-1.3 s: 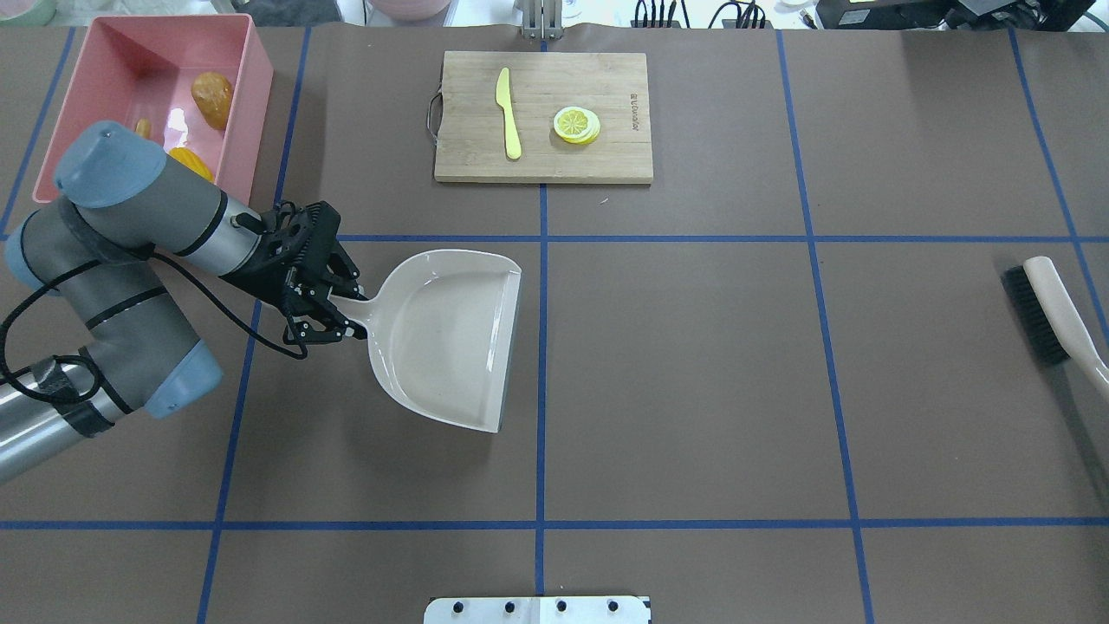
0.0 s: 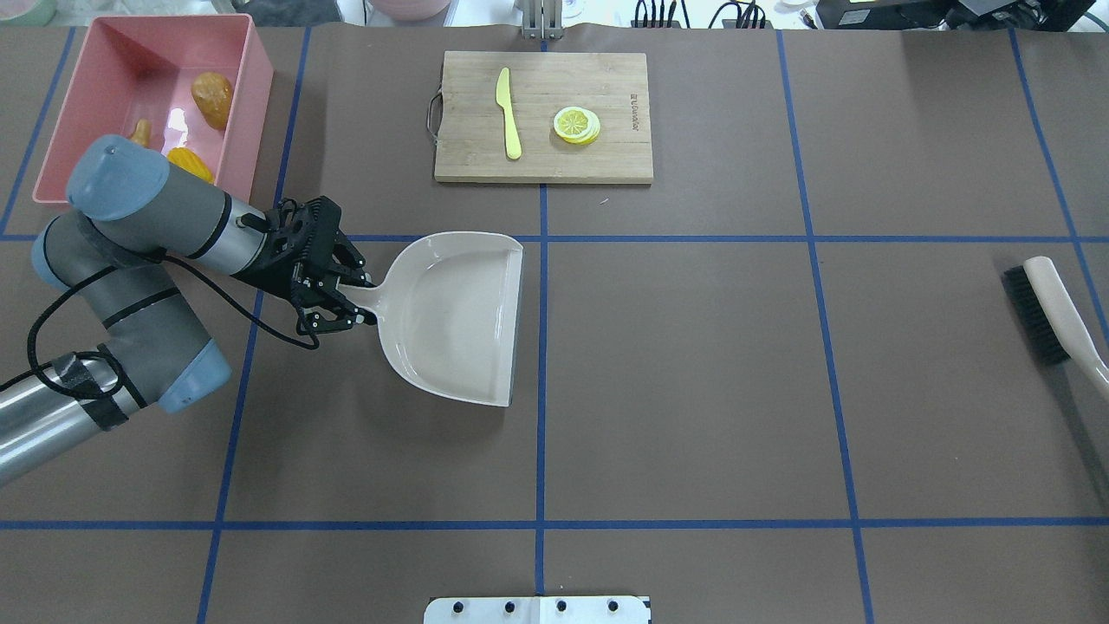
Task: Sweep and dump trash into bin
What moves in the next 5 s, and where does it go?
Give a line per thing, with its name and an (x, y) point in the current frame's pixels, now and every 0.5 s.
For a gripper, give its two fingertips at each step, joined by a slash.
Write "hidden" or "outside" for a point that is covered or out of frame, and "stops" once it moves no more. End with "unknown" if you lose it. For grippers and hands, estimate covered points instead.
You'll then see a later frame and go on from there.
robot's left gripper: (382, 299)/(378, 321) (383, 300)/(381, 322) (385, 302)/(382, 324) (387, 305)/(384, 327) (388, 302)/(386, 324) (389, 306)/(386, 328) (391, 311)/(387, 333) (392, 312)/(388, 336) (390, 292)/(379, 351) (369, 297)/(357, 362) (272, 223)/(272, 290)

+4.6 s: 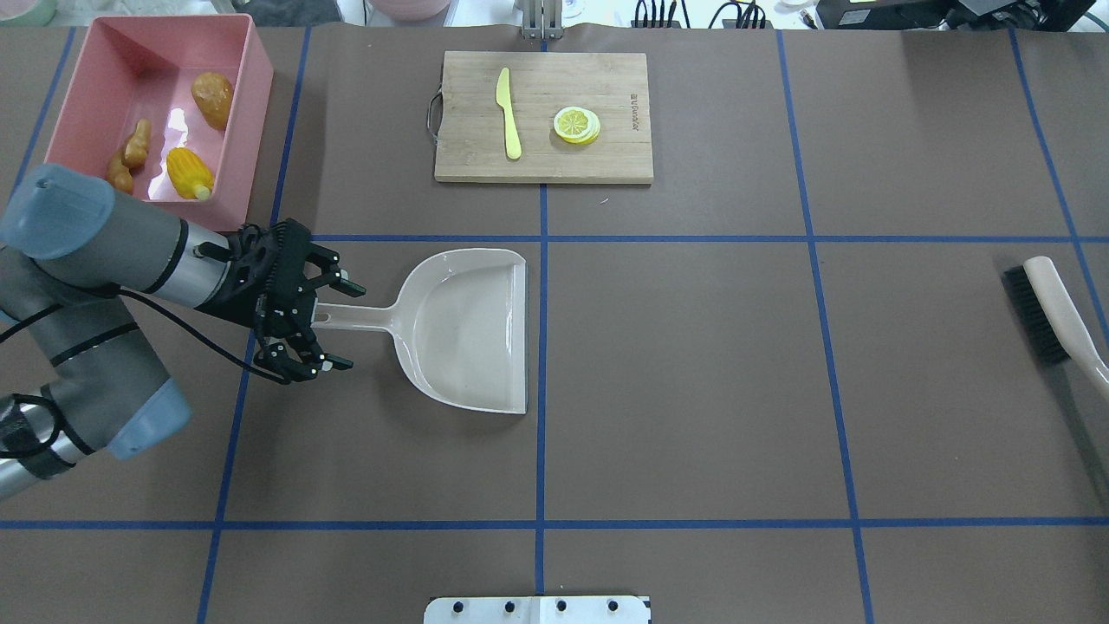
robot's left gripper: (358, 294)/(345, 360) (253, 200)/(258, 267) (128, 103)/(162, 165) (24, 160)/(67, 196) outside outside outside outside stops

